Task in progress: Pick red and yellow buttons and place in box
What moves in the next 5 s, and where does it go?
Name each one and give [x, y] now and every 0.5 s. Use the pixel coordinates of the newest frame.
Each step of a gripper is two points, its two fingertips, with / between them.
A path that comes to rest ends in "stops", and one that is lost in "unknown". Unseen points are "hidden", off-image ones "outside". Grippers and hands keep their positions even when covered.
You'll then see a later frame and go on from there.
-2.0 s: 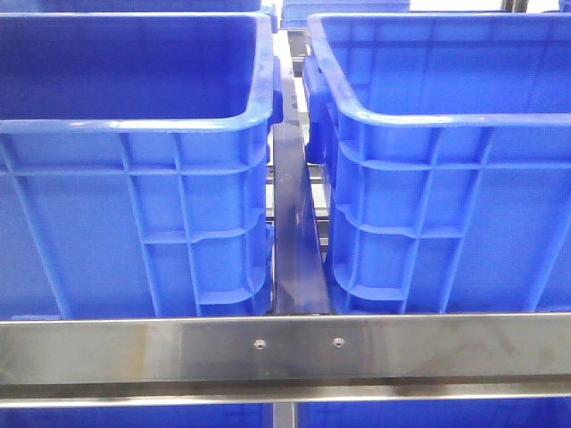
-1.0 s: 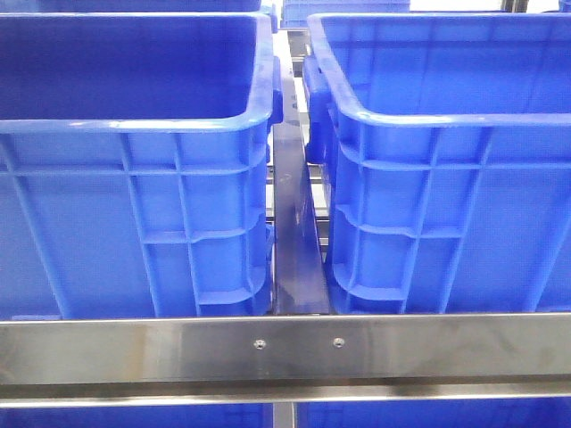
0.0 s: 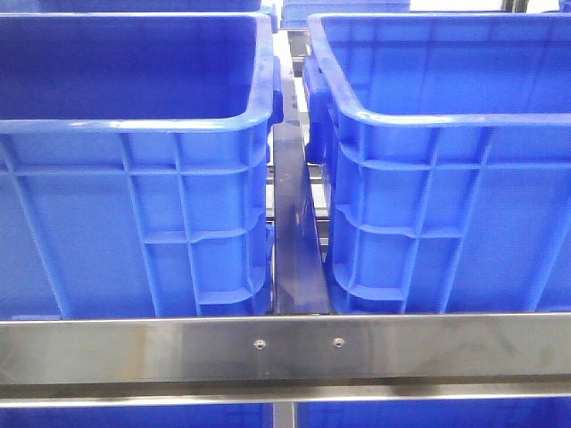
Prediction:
yellow push button with black body: hidden hidden hidden hidden [443, 0] [441, 59] [439, 93] [437, 111] [434, 128] hidden hidden
black gripper: outside outside outside outside outside [450, 60]/[461, 90] [447, 67]/[461, 101] [443, 80]/[462, 120] [440, 92]/[462, 138] [443, 80]/[466, 128] [450, 50]/[473, 98]

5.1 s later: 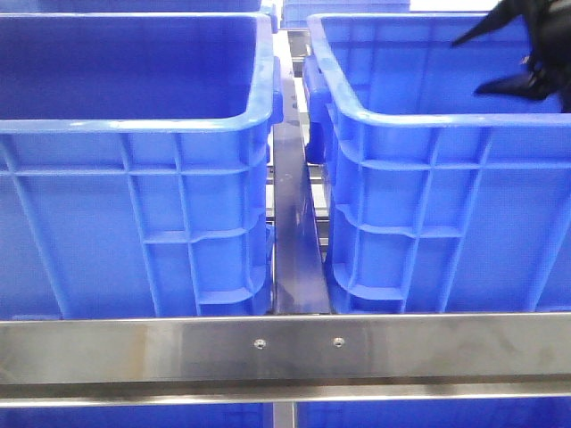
black gripper: [451, 45]/[475, 92] [500, 0]/[523, 22] outside outside outside outside outside outside outside outside outside

